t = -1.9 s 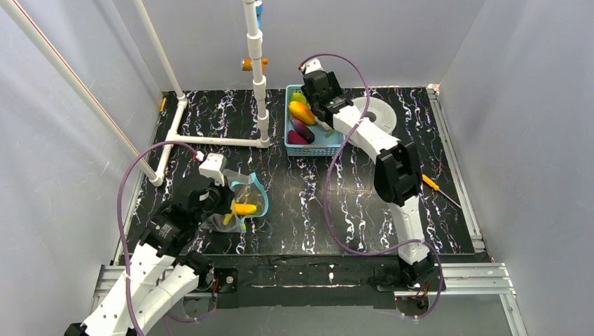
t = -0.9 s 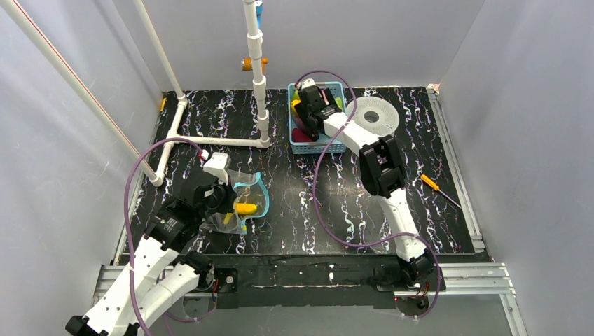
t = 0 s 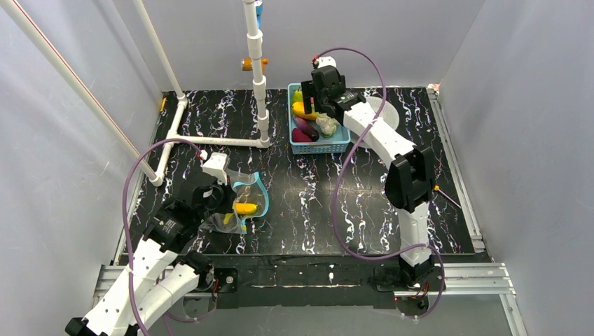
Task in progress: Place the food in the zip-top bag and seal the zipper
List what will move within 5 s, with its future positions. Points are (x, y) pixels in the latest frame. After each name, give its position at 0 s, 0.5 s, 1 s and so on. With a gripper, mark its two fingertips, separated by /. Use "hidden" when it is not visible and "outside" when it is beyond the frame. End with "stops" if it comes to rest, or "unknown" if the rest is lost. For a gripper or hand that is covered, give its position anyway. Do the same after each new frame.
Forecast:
clear zip-top bag with blue zipper: (236, 204) (236, 204) (236, 204) (236, 204) (234, 204) (233, 204) (230, 206) (227, 209) (225, 213) stops
white cauliflower: (326, 123) (326, 123) (324, 121) (319, 114) (293, 166) (269, 210) (255, 203) (249, 197) (246, 199) (244, 201) (239, 208)
yellow banana: (240, 211) (240, 211) (240, 211) (240, 211) (240, 211) (237, 211) (234, 215) (231, 218) (229, 222) (229, 224) (226, 226)
round red fruit: hidden hidden hidden hidden hidden hidden hidden (201, 225) (201, 230) (202, 234) (203, 240)
robot's right gripper: (311, 105)/(335, 101) (318, 121)/(340, 120) (328, 118)/(332, 117) (317, 119)/(323, 118) (290, 180)/(292, 181) (274, 204)/(276, 204) (257, 196)/(259, 198) (250, 192)/(253, 193) (245, 204)/(248, 203) (238, 202)/(241, 203) (231, 204)/(236, 205)

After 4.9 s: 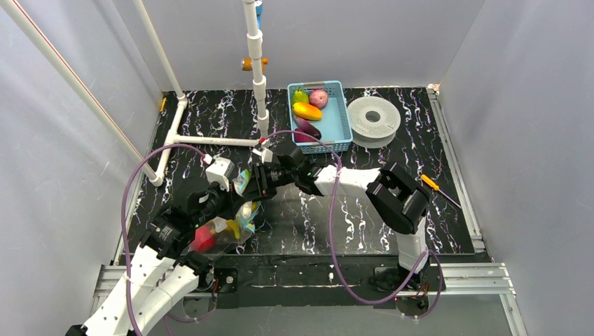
white cauliflower: (241, 205) (232, 216) (229, 217) (232, 207) (233, 204) (235, 203) stops
purple eggplant: (308, 128) (308, 128) (308, 128) (308, 128) (308, 128) (308, 128) (308, 128) (306, 127) (304, 124) (307, 126) (293, 166)
robot's left gripper: (245, 199)/(245, 199) (244, 198)/(244, 198) (241, 197)/(241, 197) (234, 194)/(234, 194) stops
robot's right gripper: (239, 200)/(243, 201) (231, 208)/(237, 209) (227, 210)/(236, 211) (248, 195)/(262, 195) (280, 170)/(298, 167) (300, 124)/(322, 123) (308, 127)/(325, 125) (307, 135)/(317, 134) (309, 130)/(317, 129) (318, 137)/(327, 136) (294, 203)/(300, 198)

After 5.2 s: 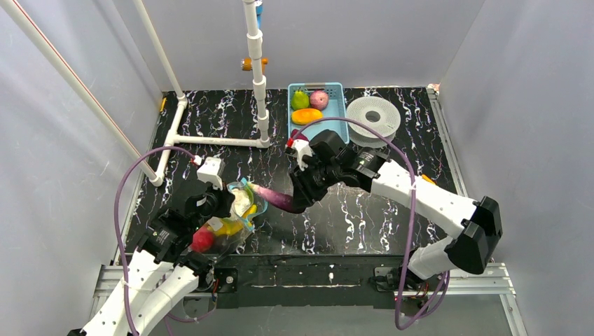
purple eggplant: (278, 199) (269, 215) (253, 211) (241, 212) (238, 208) hidden hidden hidden hidden hidden hidden
round dark fruit: (223, 243) (220, 244) (221, 244) (211, 239) (210, 239) (213, 241) (220, 241) stops
robot's right gripper: (293, 206)/(299, 200) (282, 221)/(288, 215) (260, 214)/(266, 209) (238, 213)/(245, 212) (229, 208)/(242, 209) (243, 217)/(249, 218) (233, 216)/(243, 217) (237, 217)/(241, 216) (235, 216)/(239, 216) (265, 191)/(276, 189) (259, 212)/(267, 212)

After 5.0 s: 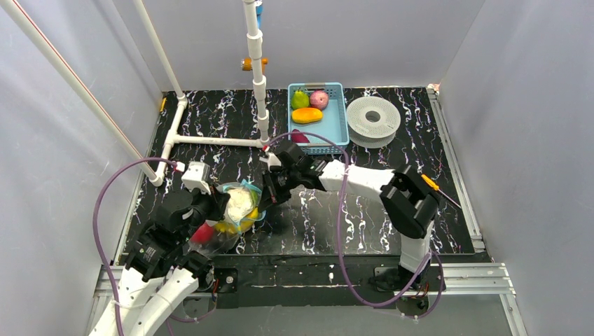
clear zip-top bag with blue zipper: (228, 218) (270, 200) (253, 200) (254, 200) (238, 216) (235, 225) stops
white cauliflower: (239, 203) (262, 186) (250, 192) (249, 193) (240, 203) (239, 209) (241, 210) (243, 209) stops
dark red sweet potato: (300, 136) hidden hidden hidden hidden hidden (300, 136) (300, 136) (300, 136) (308, 122) (294, 150)
yellow banana: (239, 224) (280, 201) (262, 212) (264, 213) (246, 228) (239, 236) (239, 237) (240, 237) stops
round red fruit: (202, 233) (294, 199) hidden hidden (224, 240) (213, 247) (212, 247) (213, 246) (213, 246) (213, 246) (217, 243)
round dark fruit: (222, 241) (289, 215) (266, 228) (265, 226) (241, 246) (232, 252) (231, 252) (233, 252) (233, 252) (233, 252) (237, 248)
robot's left gripper: (229, 194)/(229, 194) (242, 200)/(242, 200) (238, 194)/(238, 194) (232, 203)/(232, 203) (228, 200)/(228, 200) (226, 202)/(226, 202) (230, 201)/(230, 201) (234, 198)/(234, 198) (232, 199)/(232, 199) (232, 199)/(232, 199) (239, 192)/(239, 192)
robot's right gripper: (259, 209)/(259, 209) (253, 190)/(253, 190) (257, 187)/(257, 187) (253, 192)/(253, 192) (248, 187)/(254, 182) (277, 156)/(292, 149) (298, 126)/(319, 125) (295, 135)/(313, 132) (296, 142)/(308, 140) (304, 117)/(318, 115) (280, 173)/(291, 169)

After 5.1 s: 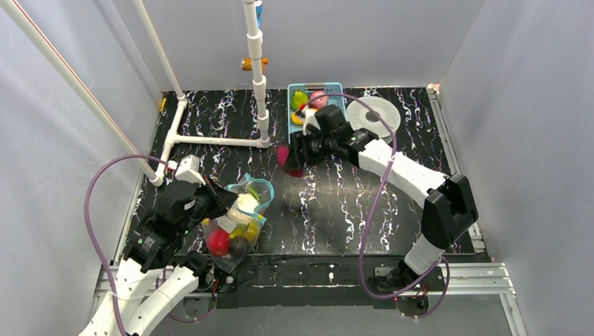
clear zip-top bag with blue zipper: (239, 221) (246, 215) (246, 216) (245, 216) (244, 216) (253, 216) (251, 217) (250, 216) (251, 210) (251, 203) (261, 209)
white cauliflower: (246, 205) (255, 197) (255, 200) (254, 201) (254, 202) (261, 202) (260, 202) (259, 201) (252, 194) (241, 187) (254, 189)
dark red sweet potato: (289, 161) (270, 178) (266, 189) (268, 195) (271, 201) (265, 198) (260, 200) (260, 198) (252, 193) (241, 186) (246, 199)
yellow banana: (243, 231) (254, 223) (255, 223) (252, 225) (250, 226) (260, 225) (257, 225) (254, 224) (255, 217) (257, 209) (254, 219)
round red fruit: (219, 242) (231, 232) (232, 229) (229, 228) (226, 227) (237, 229) (233, 230) (234, 228) (243, 229) (252, 230) (265, 233)
round dark fruit: (239, 247) (249, 237) (250, 236) (246, 238) (241, 239) (253, 238) (249, 239) (249, 238) (259, 232) (269, 224) (283, 224)
robot's left gripper: (236, 194)/(236, 194) (248, 186)/(248, 186) (249, 186)/(249, 186) (248, 188)/(248, 188) (249, 190)/(249, 190) (254, 189)/(254, 189) (249, 189)/(249, 189) (248, 188)/(248, 188) (245, 190)/(245, 190) (228, 192)/(230, 192) (208, 207)/(223, 205)
robot's right gripper: (284, 166)/(296, 163) (266, 190)/(275, 182) (265, 200)/(272, 190) (269, 205)/(276, 194) (275, 214)/(281, 203) (253, 204)/(264, 194) (258, 207)/(273, 194) (262, 235)/(279, 220) (257, 218)/(260, 215) (252, 183)/(252, 182) (274, 200)/(274, 200)

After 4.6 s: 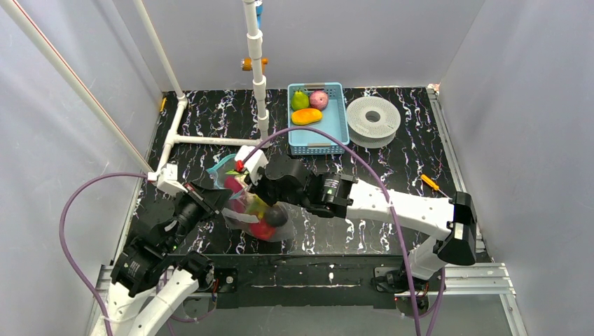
clear zip-top bag with blue zipper: (252, 202) (264, 210) (260, 207) (270, 198) (276, 215) (276, 215) (275, 218) (275, 221) stops
white cauliflower: (238, 187) (259, 190) (249, 187) (257, 187) (267, 201) (269, 204) (270, 209) (271, 215) stops
dark red sweet potato: (235, 187) (250, 203) (249, 207) (268, 206) (272, 220) (274, 219) (274, 220) stops
yellow banana: (257, 208) (253, 222) (266, 208) (282, 195) (291, 207) (292, 206) (291, 211) (289, 217) stops
round red fruit: (263, 229) (265, 235) (265, 232) (292, 215) (296, 234) (293, 232) (291, 235) (289, 239) (288, 240) stops
round dark fruit: (276, 216) (285, 227) (283, 221) (303, 197) (311, 216) (309, 217) (307, 220) (305, 224) (305, 226) (305, 228) (306, 232)
robot's left gripper: (230, 190)/(230, 190) (210, 210)/(223, 208) (221, 186)/(240, 190) (252, 169)/(267, 195) (272, 164)/(282, 194) (275, 185)/(279, 210) (275, 199)/(275, 199) (271, 205)/(271, 205) stops
robot's right gripper: (252, 185)/(252, 184) (276, 203)/(276, 202) (268, 186)/(268, 185) (270, 182)/(270, 181) (274, 190)/(274, 189) (279, 192)/(279, 191) (281, 194)/(282, 184) (295, 207)/(297, 183) (286, 203)/(285, 193) (286, 198)/(285, 191) (288, 198)/(288, 197)

